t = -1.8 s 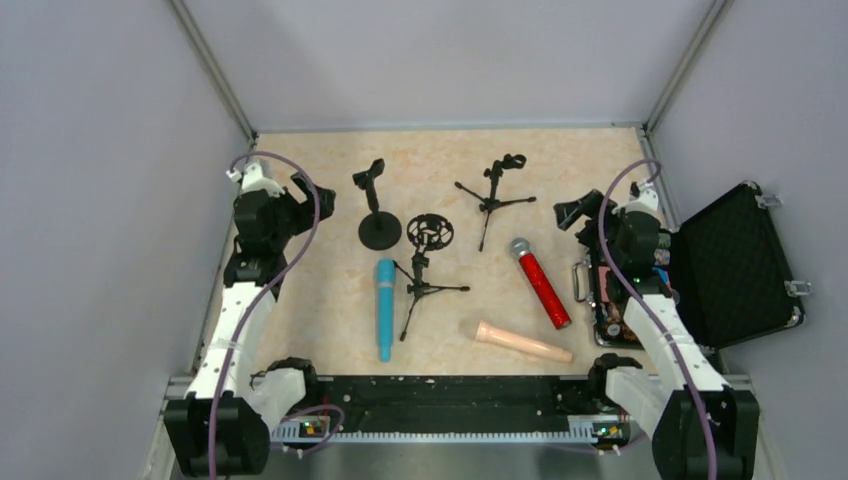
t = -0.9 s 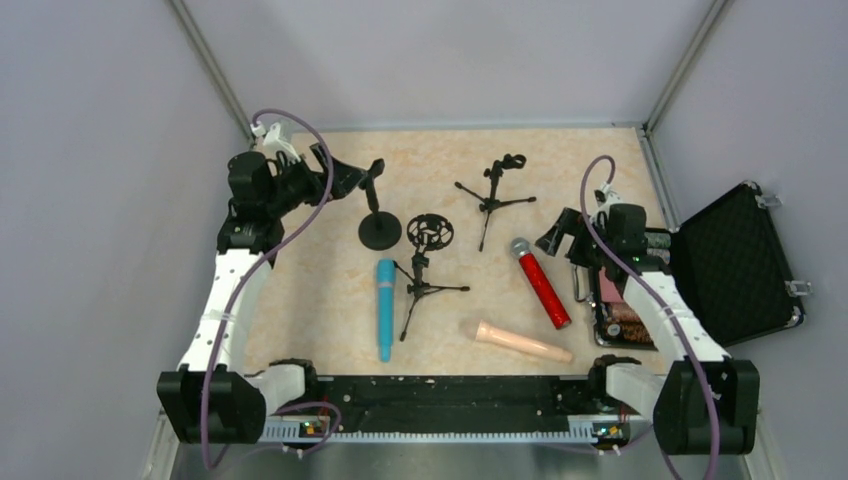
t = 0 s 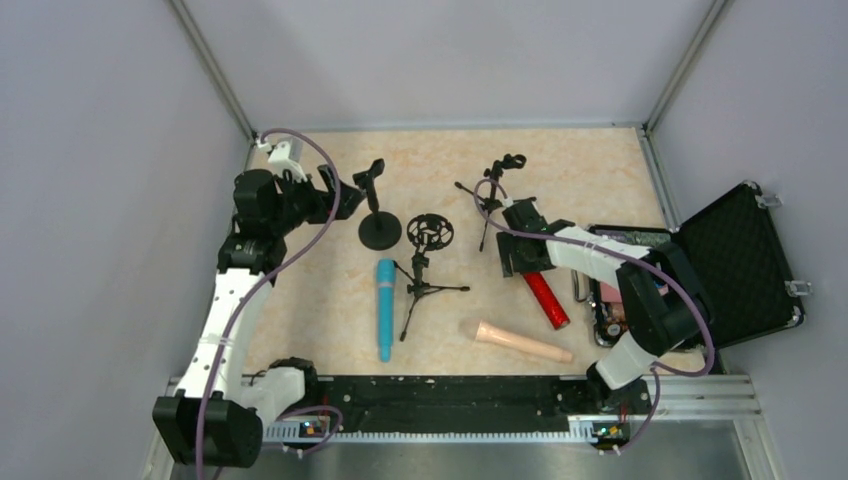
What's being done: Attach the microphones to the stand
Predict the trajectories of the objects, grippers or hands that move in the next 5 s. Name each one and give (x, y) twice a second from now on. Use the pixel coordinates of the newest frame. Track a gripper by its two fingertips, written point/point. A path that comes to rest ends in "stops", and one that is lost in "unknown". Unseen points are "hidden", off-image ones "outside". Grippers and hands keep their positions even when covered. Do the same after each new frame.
red microphone with silver head: (539, 284) (521, 288) (539, 281) (548, 276) (550, 276) (545, 270) (541, 264) stops
robot's left gripper: (332, 196)/(363, 192) (337, 223)/(368, 222) (337, 225)/(368, 223) (341, 226)/(372, 226) (345, 229)/(375, 229) stops
robot's right gripper: (510, 272)/(536, 268) (509, 268)/(519, 267) (530, 260)/(543, 262) (531, 252)/(555, 254) (540, 255)/(558, 256) (539, 251)/(550, 251) (538, 243)/(548, 245) (534, 243)/(554, 246) (525, 248)/(558, 246) (528, 255)/(551, 252) (529, 258)/(543, 257)

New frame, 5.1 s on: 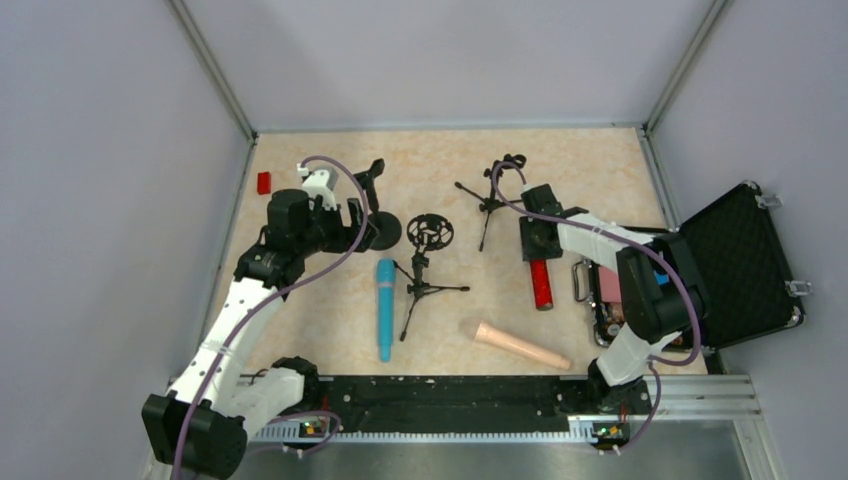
red microphone with silver head: (538, 263) (538, 247) (538, 234) (538, 220) (531, 207) (513, 197) (501, 181) (493, 173) (494, 170) (500, 173) (501, 172)
robot's left gripper: (345, 229)/(377, 231) (345, 229)/(377, 231) (345, 229)/(377, 231) (344, 229)/(376, 230) (345, 229)/(377, 230) (378, 193)/(402, 197) (447, 160)/(459, 175) (475, 199)/(481, 220) (485, 215)/(491, 229) stops
robot's right gripper: (529, 258)/(542, 257) (529, 243)/(543, 242) (523, 221)/(537, 220) (521, 209)/(534, 206) (521, 204)/(533, 198) (501, 196)/(510, 187) (487, 177)/(493, 168) (479, 168)/(484, 161) (481, 164)/(484, 156) (486, 167)/(491, 160) (494, 178)/(508, 162)

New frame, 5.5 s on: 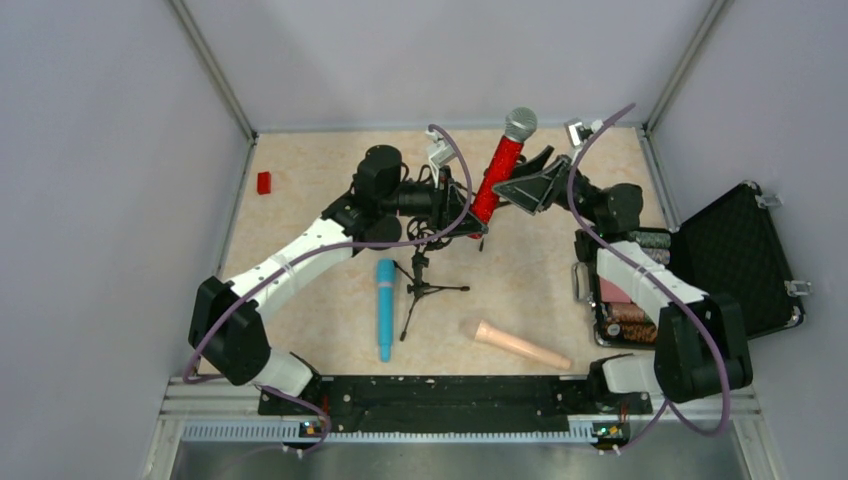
red microphone with silver head: (501, 171) (501, 173) (501, 176) (506, 176) (510, 179) (513, 185) (517, 186) (519, 188) (514, 191) (506, 193) (504, 194)
robot's left gripper: (484, 219)/(488, 228) (484, 221)/(488, 230) (484, 224)/(489, 232) (477, 206)/(488, 225) (430, 162)/(453, 175) (400, 202)/(430, 205) (419, 231)/(448, 237) (435, 234)/(460, 242) (432, 204)/(460, 218) (427, 163)/(459, 180) (427, 155)/(455, 164)
robot's right gripper: (492, 185)/(490, 174) (492, 175)/(489, 166) (488, 175)/(487, 171) (490, 174)/(490, 170) (497, 177)/(500, 172) (499, 184)/(505, 181) (504, 183)/(511, 181) (505, 184)/(513, 181) (500, 190)/(507, 186) (490, 197)/(496, 190) (489, 196)/(494, 187)

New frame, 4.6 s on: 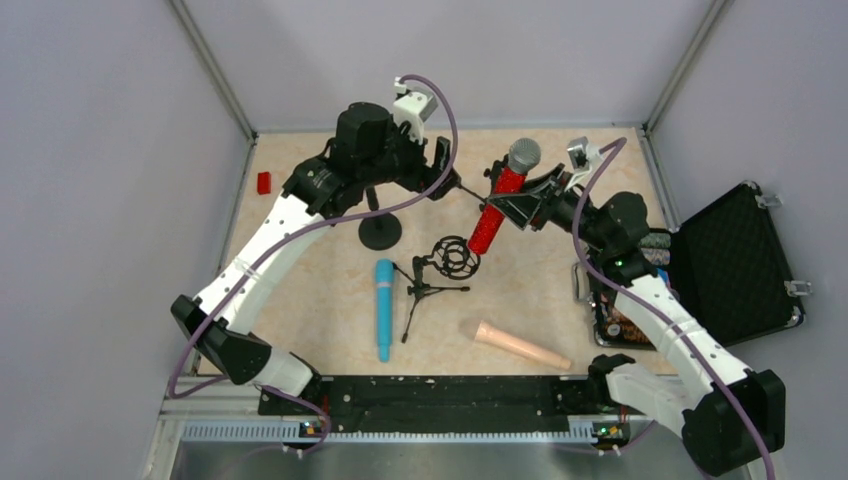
red microphone with silver head: (504, 194) (505, 194) (496, 199) (486, 201) (479, 204) (477, 204) (471, 204) (469, 207) (469, 211) (469, 216) (468, 221)
robot's left gripper: (426, 161)/(458, 178) (428, 161)/(454, 165) (431, 180)/(455, 182) stops
robot's right gripper: (489, 196)/(495, 188) (489, 196)/(494, 187) (480, 201)/(484, 191) (471, 205)/(477, 195) (464, 208)/(470, 199) (463, 204)/(470, 196) (456, 206)/(464, 198) (456, 211)/(464, 201) (455, 216)/(463, 205) (454, 219)/(463, 207) (453, 230)/(461, 218)

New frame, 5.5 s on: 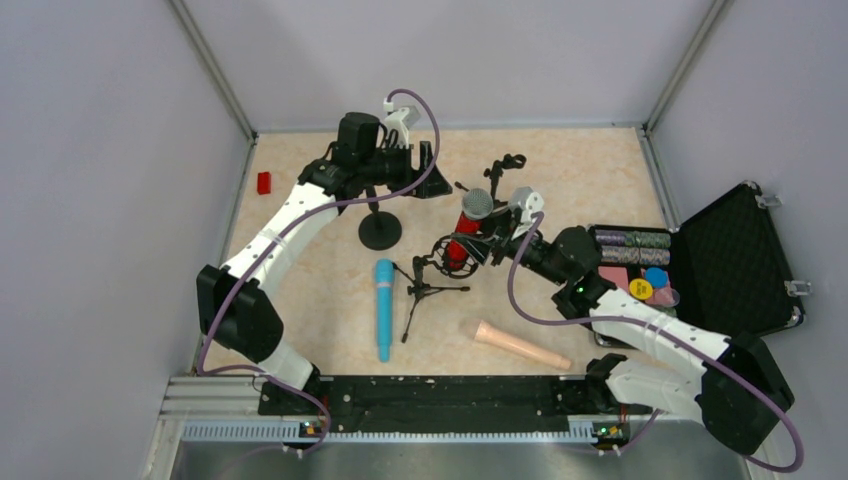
red microphone with silver head: (468, 227) (465, 231) (464, 238) (463, 242) (462, 244) (462, 244) (462, 244) (462, 244) (462, 244) (463, 243) (464, 234)
robot's left gripper: (427, 185)/(451, 189) (428, 187)/(452, 190) (431, 189)/(454, 193) (432, 189)/(455, 193) (432, 189)/(455, 194) (426, 183)/(450, 193) (412, 196)/(428, 233) (415, 235)/(426, 268) (423, 244)/(433, 272) (424, 254)/(433, 276) (430, 252)/(436, 266)
robot's right gripper: (453, 232)/(461, 220) (450, 237)/(458, 225) (449, 247)/(456, 235) (449, 251)/(457, 237) (448, 255)/(468, 225) (450, 261)/(469, 231) (457, 266)/(475, 234) (460, 274)/(478, 242) stops

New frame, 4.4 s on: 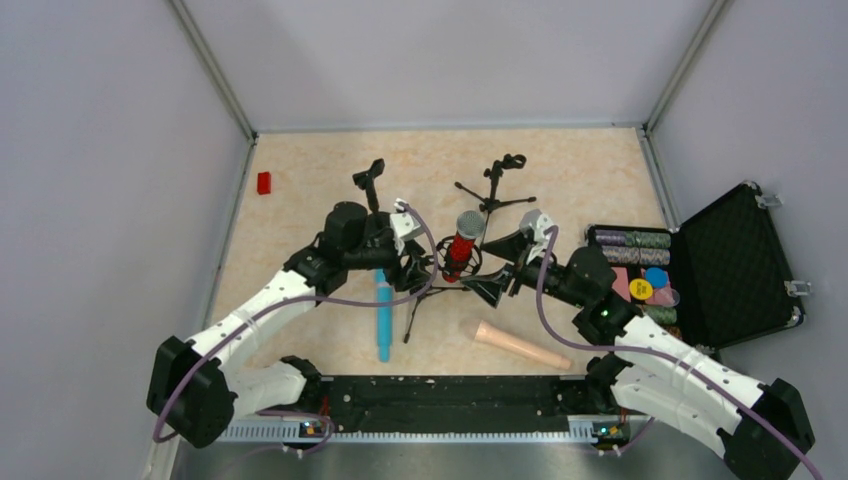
red microphone with silver head: (462, 244) (464, 235) (464, 231) (469, 215) (471, 195) (475, 171) (477, 133) (465, 83) (460, 58) (460, 48) (445, 44)
black tripod stand with ring shock mount: (437, 277) (437, 273) (437, 271) (439, 260) (437, 242) (440, 227) (446, 194) (440, 150) (438, 127) (441, 118) (432, 114)
robot's left gripper: (425, 253)/(434, 277) (430, 252)/(436, 266) (430, 249)/(437, 262) (435, 232)/(443, 245) (436, 210)/(444, 225) (440, 187)/(450, 201) (443, 151)/(455, 164) (440, 107)/(454, 118) (425, 66)/(440, 73) (437, 63)/(451, 70) (424, 64)/(439, 69)
robot's right gripper: (461, 277)/(478, 246) (460, 279)/(477, 248) (460, 278)/(476, 246) (461, 280)/(477, 249) (465, 282)/(482, 250) (466, 284)/(484, 254) (468, 285)/(487, 255) (468, 287)/(487, 257) (469, 291)/(489, 261) stops

